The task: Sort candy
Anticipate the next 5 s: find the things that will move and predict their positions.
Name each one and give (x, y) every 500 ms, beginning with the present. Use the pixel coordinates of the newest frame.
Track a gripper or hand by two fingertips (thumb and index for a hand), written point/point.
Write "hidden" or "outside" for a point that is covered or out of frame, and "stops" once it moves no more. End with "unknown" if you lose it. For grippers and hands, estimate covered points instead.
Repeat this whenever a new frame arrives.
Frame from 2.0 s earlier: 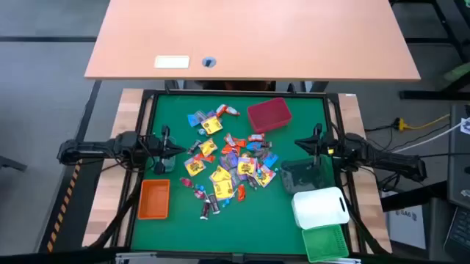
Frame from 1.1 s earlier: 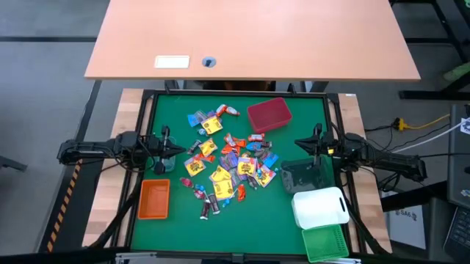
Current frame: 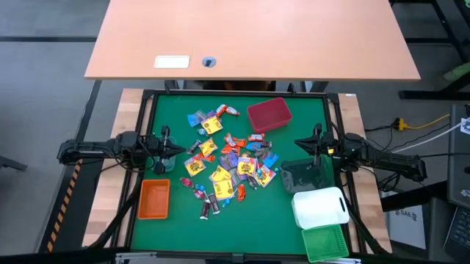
yellow candy packet: (208, 147) (208, 147) (208, 147) (208, 147) (208, 147) (208, 147) (208, 147) (209, 145) (206, 144) (191, 145) (172, 140)
robot's left gripper: (185, 151)/(185, 151) (185, 140)/(185, 142) (183, 127)/(184, 135) (201, 128)/(204, 136) (208, 135)/(212, 142) (207, 141)/(211, 147) (208, 145)/(210, 149) (209, 147)/(209, 147) (211, 141)/(211, 141) (192, 147)/(192, 147) (168, 142)/(168, 142)

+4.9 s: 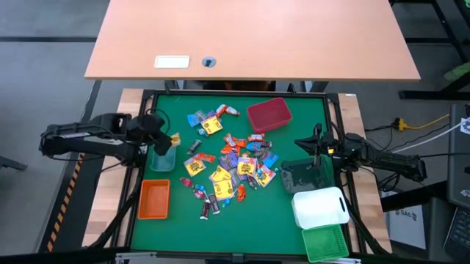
yellow candy packet: (172, 140) hidden (165, 161) stops
robot's left gripper: (172, 140)/(172, 140) (162, 153)/(162, 153) (162, 150)/(164, 152) (177, 142)/(180, 145) (187, 134)/(190, 137) (187, 132)/(189, 135) stops
robot's right gripper: (295, 143)/(295, 142) (295, 143)/(295, 142) (295, 142)/(295, 142) (302, 136)/(303, 129) (293, 131)/(294, 121) (259, 129)/(263, 119) (242, 137)/(244, 127) (239, 142)/(241, 133) (241, 147)/(242, 138) (242, 148)/(243, 139) (242, 147)/(243, 142)

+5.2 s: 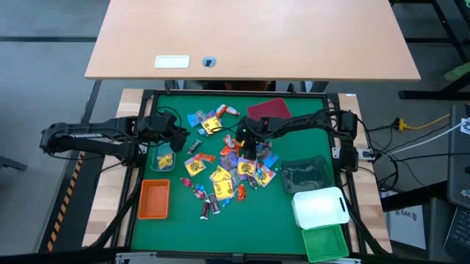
orange wrapped candy: (238, 142) (238, 139) hidden (257, 123) stops
robot's left gripper: (187, 131)/(190, 133) (194, 133)/(196, 136) (204, 131)/(206, 135) (204, 131)/(206, 134) (204, 131)/(206, 135) (212, 123)/(215, 130) (214, 119)/(217, 125) (211, 124)/(215, 130) (211, 127)/(213, 131) (212, 129)/(212, 129) (214, 126)/(214, 126)
robot's right gripper: (242, 146)/(243, 142) (243, 143)/(244, 138) (257, 123)/(257, 119) (270, 114)/(270, 110) (269, 117)/(270, 107) (269, 118)/(270, 106) (269, 118)/(270, 106) (269, 118)/(270, 106) (269, 118)/(270, 106) (273, 119)/(274, 108) (274, 114)/(276, 103)

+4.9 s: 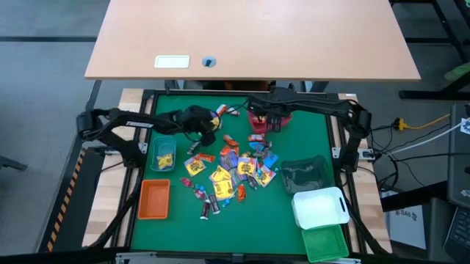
yellow candy packet: (211, 122) (189, 138) (177, 146) (168, 151) stops
robot's left gripper: (215, 125)/(215, 125) (191, 140)/(191, 140) (167, 155)/(167, 155) (165, 148)/(168, 151) (170, 147)/(172, 150) (171, 147)/(174, 150) (171, 144)/(174, 147) (174, 143)/(177, 146) (187, 134)/(189, 137) (190, 130)/(192, 134) (190, 129)/(192, 133)
robot's right gripper: (274, 115)/(276, 103) (258, 128)/(260, 116) (240, 135)/(241, 123) (236, 139)/(237, 127) (232, 144)/(233, 133) (234, 144)/(235, 134) (234, 144)/(235, 137) (235, 141)/(235, 140) (245, 127)/(245, 126) (267, 115)/(267, 113) (272, 110)/(273, 105)

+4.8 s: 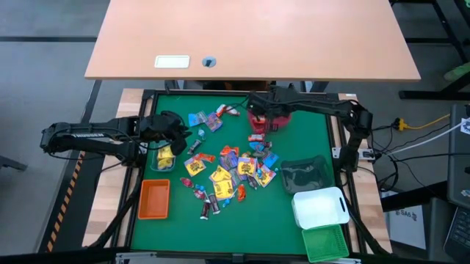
human hand: outside outside outside outside (242, 263)/(247, 254) (243, 260)/(248, 250) (243, 258)/(249, 247) (246, 260)/(252, 249) (250, 262)/(256, 252) stops
robot's right gripper: (271, 109)/(271, 107) (272, 112)/(273, 104) (255, 107)/(256, 99) (230, 99)/(232, 91) (224, 104)/(227, 96) (227, 110)/(229, 104) (229, 112)/(231, 105) (230, 113)/(233, 107) (235, 116)/(238, 110) stops

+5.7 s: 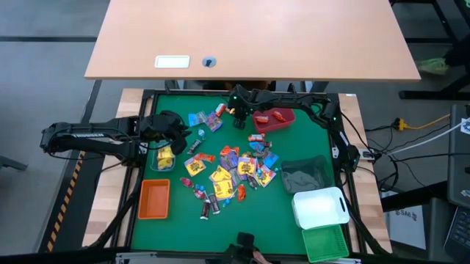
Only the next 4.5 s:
human hand: (248, 261)/(254, 252) (250, 260)/(256, 250) (253, 260)/(261, 249) (256, 261)/(265, 250) (255, 262)/(262, 254) outside outside outside outside outside
robot's left gripper: (189, 128)/(192, 132) (189, 128)/(192, 132) (189, 128)/(192, 132) (189, 128)/(192, 132) (189, 128)/(192, 132) (191, 127)/(194, 131) (199, 133)/(202, 137) (208, 144)/(209, 148) (209, 154)/(210, 159) (208, 158)/(210, 164)
robot's right gripper: (236, 114)/(237, 111) (238, 114)/(238, 112) (245, 114)/(245, 112) (250, 115)/(250, 113) (248, 115)/(248, 115) (254, 121)/(254, 121) (273, 128)/(273, 128) (288, 125)/(288, 125) (284, 120)/(285, 116) (282, 124)/(282, 116)

